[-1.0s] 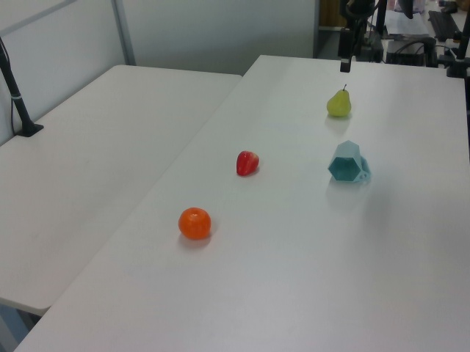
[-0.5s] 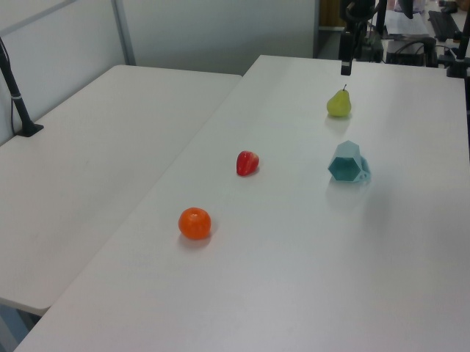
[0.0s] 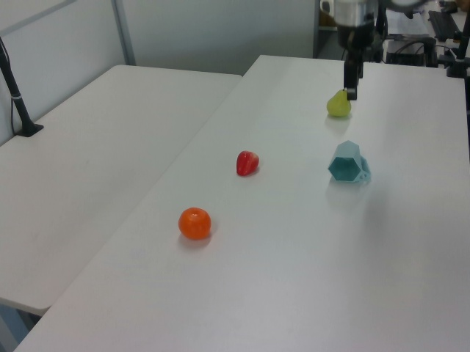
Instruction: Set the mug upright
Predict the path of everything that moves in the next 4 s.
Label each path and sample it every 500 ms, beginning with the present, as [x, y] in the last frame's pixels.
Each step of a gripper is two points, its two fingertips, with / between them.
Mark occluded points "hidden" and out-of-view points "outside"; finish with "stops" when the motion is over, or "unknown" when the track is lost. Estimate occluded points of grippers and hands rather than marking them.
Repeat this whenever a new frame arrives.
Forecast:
teal hexagonal mug: [349, 163] [349, 163] [349, 163] [350, 165] [345, 151] [336, 154] [321, 169] [315, 180] [314, 181]
black robot gripper: [352, 99]/[348, 92] [353, 133]/[345, 129] [346, 163]/[337, 160] [341, 169]/[334, 166] [336, 159]/[330, 156] [329, 160]/[325, 154] [318, 168]/[315, 160] [311, 171]/[308, 163] [314, 162]/[311, 152]

